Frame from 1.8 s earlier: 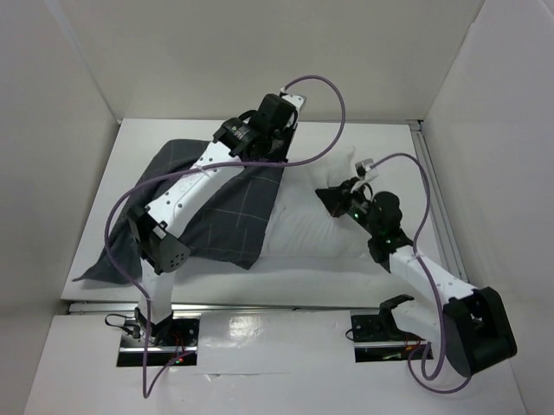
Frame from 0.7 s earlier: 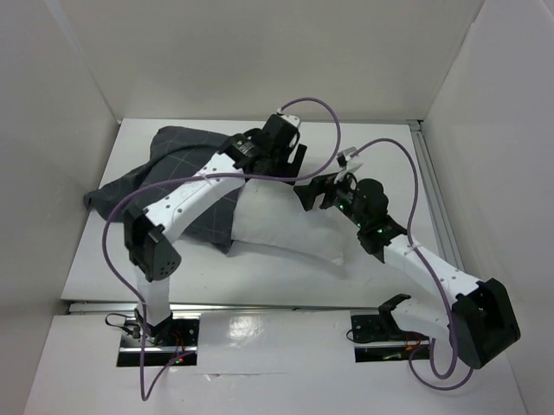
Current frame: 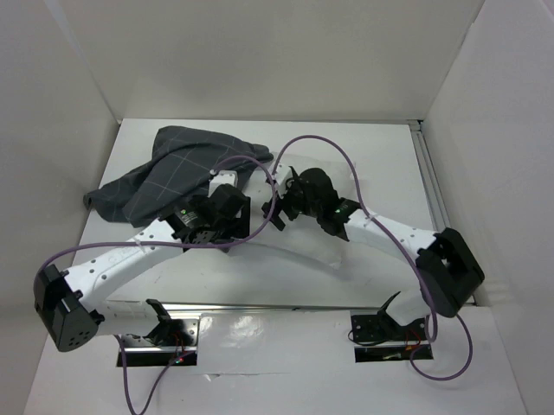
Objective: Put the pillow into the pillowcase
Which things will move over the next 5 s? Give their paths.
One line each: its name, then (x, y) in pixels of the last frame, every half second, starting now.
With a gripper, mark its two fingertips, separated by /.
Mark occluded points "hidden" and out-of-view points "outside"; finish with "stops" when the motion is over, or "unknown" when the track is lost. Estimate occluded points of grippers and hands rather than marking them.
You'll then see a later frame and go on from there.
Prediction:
white pillow: (280, 204) (279, 202) (279, 202) (275, 203) (269, 215) (264, 222) (264, 222) (264, 222) (264, 222) (267, 217) (309, 166)
dark gray checked pillowcase: (177, 180) (177, 179) (177, 179) (175, 179) (174, 191) (169, 199) (170, 201) (170, 201) (170, 201) (173, 197) (219, 168)
robot's left gripper: (213, 225)/(244, 227) (219, 221)/(242, 220) (219, 220)/(228, 219) (226, 220)/(226, 220) (250, 223)/(250, 223) (255, 220)/(284, 233) (260, 189)/(291, 197) (207, 154)/(235, 158) (198, 172)/(231, 174) (224, 203)/(224, 203) (281, 143)/(281, 143)
robot's right gripper: (264, 215)/(279, 192) (269, 198)/(269, 198) (269, 198)/(269, 198) (263, 194)/(263, 194) (256, 206)/(256, 206) (254, 216)/(255, 216) (279, 180)/(304, 180) (299, 186)/(326, 189) (310, 202)/(333, 207) (298, 212)/(299, 212) (324, 138)/(326, 138)

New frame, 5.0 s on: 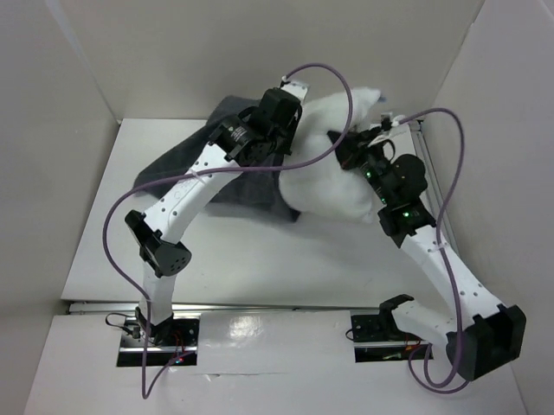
white pillow: (316, 157) (327, 107) (234, 157) (217, 160) (204, 160) (198, 158) (199, 156) (204, 135) (217, 86) (228, 50) (234, 60)
dark gray checked pillowcase: (227, 163) (272, 164) (248, 164) (247, 163) (247, 161) (247, 160) (247, 159) (239, 151) (223, 132) (210, 124) (208, 160)
robot's left gripper: (285, 140)/(285, 140) (297, 131)/(297, 131) (218, 193)/(218, 193) (192, 193)/(192, 193) (187, 194)/(187, 194) (185, 192)/(185, 192) (185, 192)/(185, 192) (184, 192)/(184, 192) (182, 180)/(182, 180) (166, 59)/(166, 59) (166, 79)/(166, 79)
robot's right gripper: (329, 131)/(331, 130) (327, 73)/(329, 72) (200, 185)/(201, 180) (230, 167)/(243, 122) (253, 84)/(288, 61) (285, 128)/(305, 113) (273, 130)/(291, 111) (260, 138)/(276, 113) (264, 127)/(264, 127) (290, 55)/(290, 55) (280, 63)/(280, 63)

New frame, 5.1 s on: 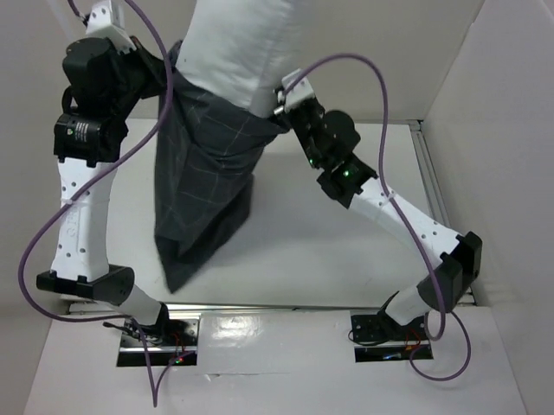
white pillow: (235, 62) (196, 61) (221, 68) (224, 67) (263, 42) (269, 46) (313, 55) (271, 74) (282, 95) (291, 79) (298, 70)
dark gray checked pillowcase: (208, 169) (231, 164) (222, 163) (233, 150) (244, 159) (283, 151) (216, 149) (270, 178) (256, 192) (267, 196) (276, 196)
robot's left gripper: (168, 64)/(168, 64) (153, 92)/(153, 92) (134, 77)/(134, 77) (167, 90)/(167, 90) (186, 60)/(186, 60) (225, 108)/(225, 108) (228, 66)/(228, 66) (213, 83)/(213, 83) (194, 109)/(194, 109) (208, 76)/(208, 76) (222, 83)/(222, 83)
robot's right gripper: (286, 81)/(286, 81) (291, 74)/(291, 74) (316, 61)/(316, 61) (320, 44)/(320, 44) (349, 41)/(349, 41) outside (360, 55)/(360, 55) (331, 71)/(331, 71) (344, 74)/(344, 74) (344, 64)/(344, 64) (377, 73)/(377, 73)

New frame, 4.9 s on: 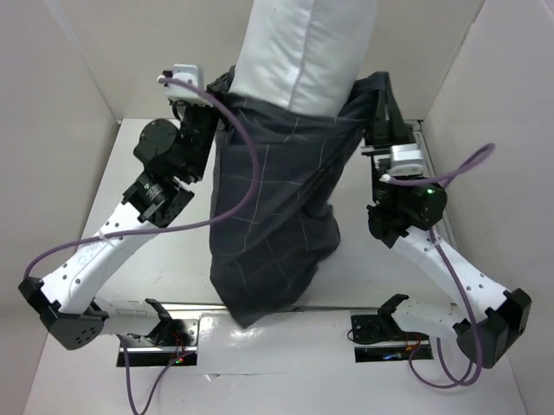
white pillow: (299, 66) (294, 76) (280, 56) (271, 60) (280, 61) (289, 60) (269, 47) (276, 60) (279, 54) (285, 54) (292, 60)
dark gray checked pillowcase: (277, 199) (260, 171) (264, 150) (267, 150) (260, 158) (284, 156) (268, 143) (300, 184) (329, 171) (286, 167) (249, 163)
robot's left gripper: (225, 81)/(225, 81) (239, 103)/(239, 103) (225, 58)/(225, 58) (220, 29)/(220, 29) (239, 81)/(239, 81) (228, 37)/(228, 37) (232, 63)/(232, 63) (233, 55)/(233, 55) (250, 94)/(250, 94) (253, 114)/(253, 114) (226, 54)/(226, 54)
robot's right gripper: (384, 71)/(384, 71) (326, 92)/(326, 92) (331, 58)/(331, 58) (340, 41)/(340, 41) (363, 15)/(363, 15) (342, 10)/(342, 10) outside (326, 3)/(326, 3) outside (335, 7)/(335, 7) (344, 47)/(344, 47)

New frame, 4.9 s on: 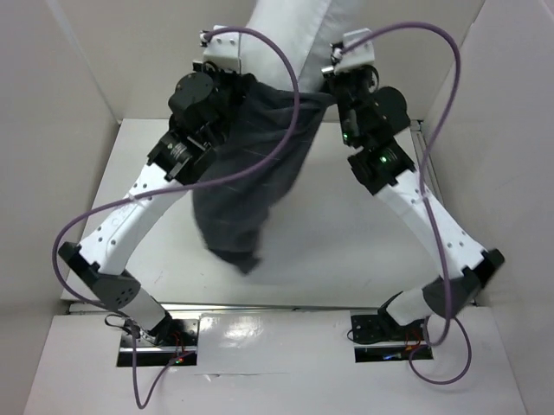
white pillow: (290, 54) (303, 88) (302, 174) (301, 197) (301, 197) (300, 197) (289, 203) (283, 206) (282, 207) (273, 214) (273, 214)
dark gray checked pillowcase: (251, 164) (242, 158) (222, 183) (216, 189) (216, 188) (216, 188) (209, 185) (208, 178) (211, 169) (191, 186) (187, 195)
robot's left gripper: (231, 61)/(231, 61) (233, 54)/(233, 54) (232, 146)/(250, 151) (264, 138)/(281, 144) (273, 163)/(283, 167) (265, 168)/(265, 168) (275, 147)/(275, 147) (309, 163)/(309, 163) (290, 198)/(290, 198) (299, 193)/(299, 193) (272, 165)/(272, 165)
robot's right gripper: (341, 40)/(341, 40) (317, 132)/(317, 132) (287, 220)/(316, 212) (336, 166)/(366, 170) (322, 167)/(347, 169) (314, 170)/(337, 170) (302, 181)/(302, 181) (280, 203)/(280, 203) (291, 182)/(291, 182) (269, 204)/(281, 198) (331, 142)/(353, 145)

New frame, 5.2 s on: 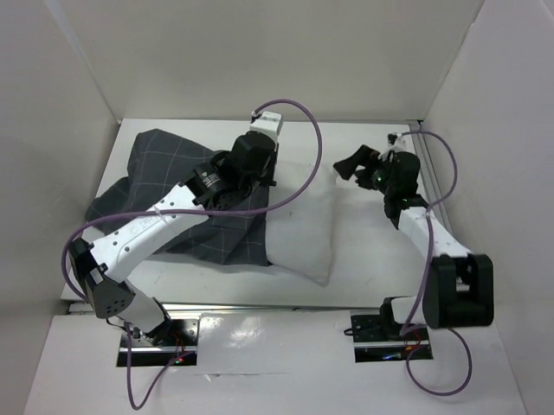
white pillow: (274, 214) (262, 221) (246, 207) (287, 179) (283, 187) (285, 198) (289, 206) (288, 206) (285, 199) (280, 184) (280, 171)
dark gray checked pillowcase: (186, 199) (190, 191) (231, 151) (334, 128) (331, 136) (327, 143) (325, 147) (325, 147) (325, 144) (327, 139) (334, 136)
robot's left gripper: (271, 165)/(271, 165) (282, 153)/(282, 153) (307, 167)/(307, 167) (287, 206)/(287, 206) (272, 203)/(272, 203) (245, 210)/(275, 220) (281, 214)/(305, 238) (301, 226)/(326, 243) (289, 222)/(289, 222) (285, 175)/(285, 175) (288, 156)/(288, 156)
robot's right gripper: (335, 164)/(354, 171) (299, 200)/(299, 200) (268, 207)/(269, 206) (275, 198)/(275, 198) (281, 202)/(289, 197) (284, 202)/(306, 197) (325, 192)/(355, 195) (357, 189)/(388, 200) (366, 192)/(392, 204) (326, 216)/(352, 214) (335, 181)/(361, 184)

